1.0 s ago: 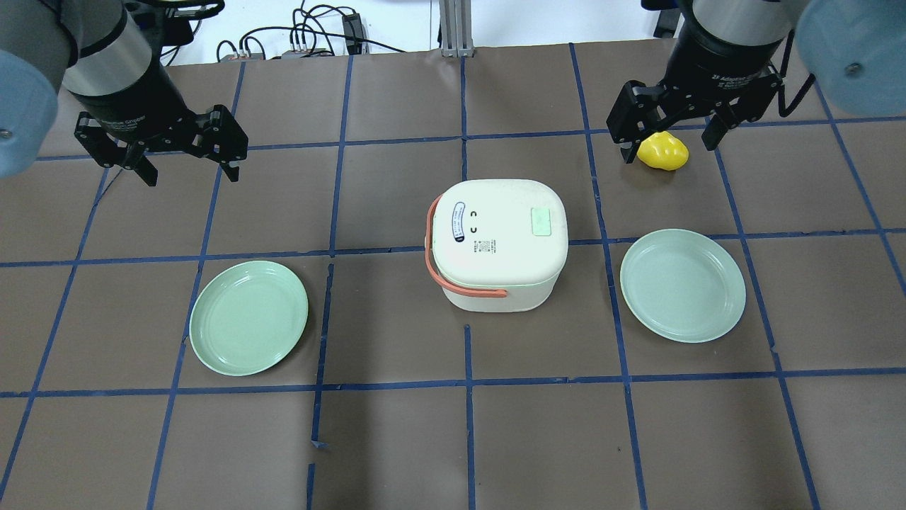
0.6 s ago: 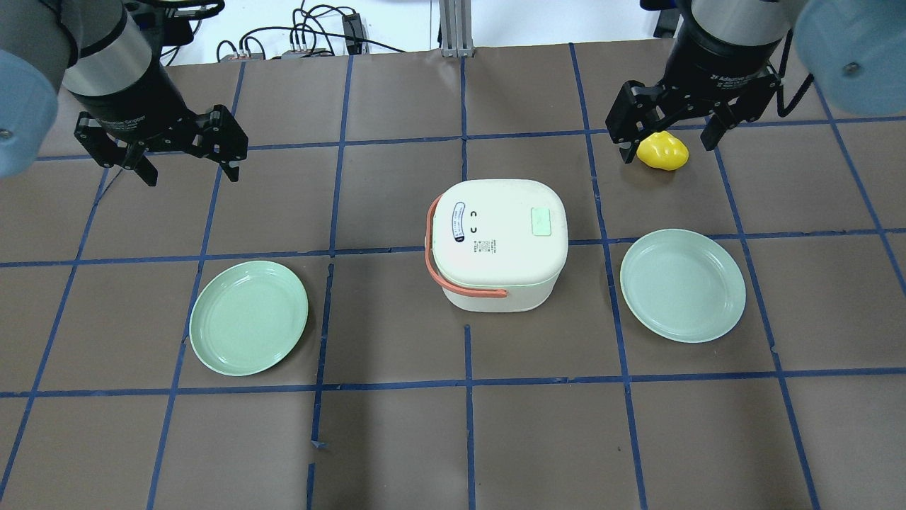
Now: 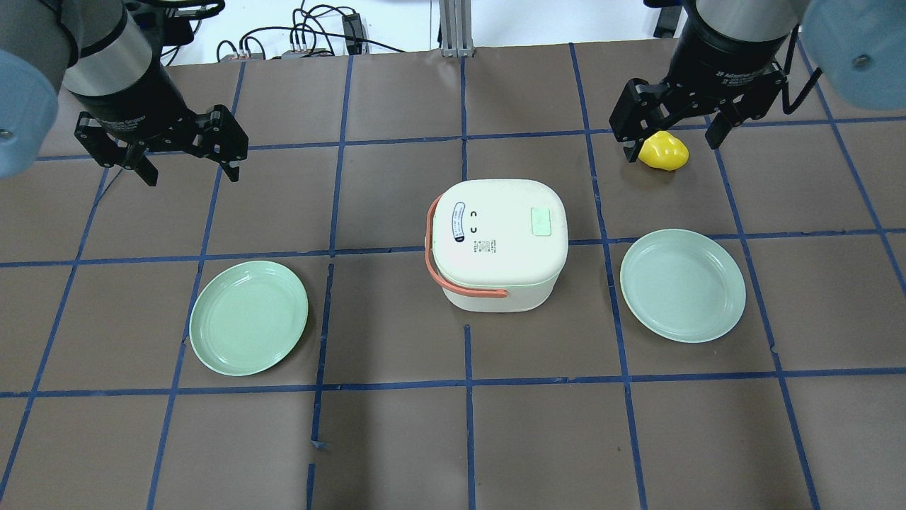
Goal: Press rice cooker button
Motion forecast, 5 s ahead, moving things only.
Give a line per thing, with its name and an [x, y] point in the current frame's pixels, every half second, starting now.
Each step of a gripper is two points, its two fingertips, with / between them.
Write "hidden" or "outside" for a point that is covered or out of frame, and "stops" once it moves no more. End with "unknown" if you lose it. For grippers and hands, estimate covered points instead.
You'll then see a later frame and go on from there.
robot's right gripper: [632, 154]/[708, 142] [632, 145]/[710, 132] [605, 151]/[664, 150] [584, 180]/[594, 181] [563, 197]/[566, 197] [538, 203]/[539, 203] [544, 213]/[544, 213] stops

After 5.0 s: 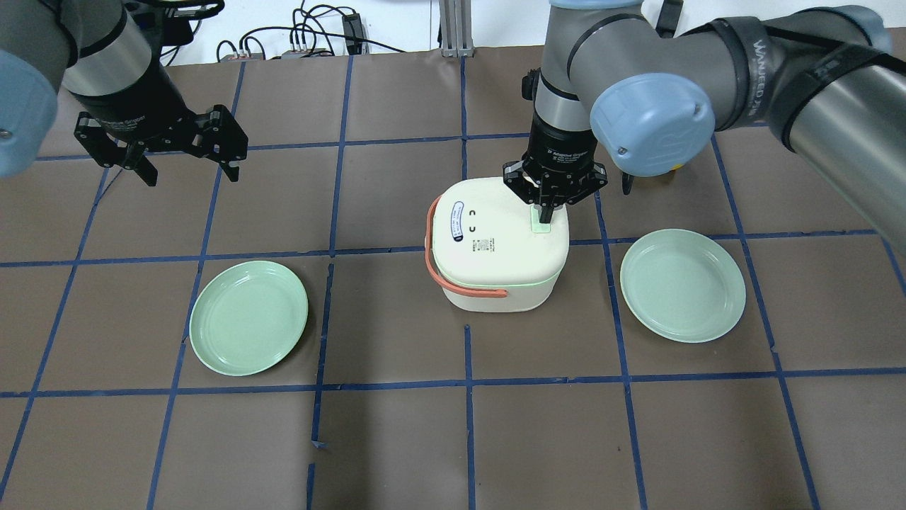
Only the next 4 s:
white rice cooker lid: [500, 229] [496, 215] [472, 201] [437, 195] stops
robot's right gripper: [545, 217]/[546, 217] [559, 177]/[580, 178] [593, 140]/[667, 136] [657, 126]/[739, 121] [647, 138]/[725, 134] [632, 140]/[710, 137] stops

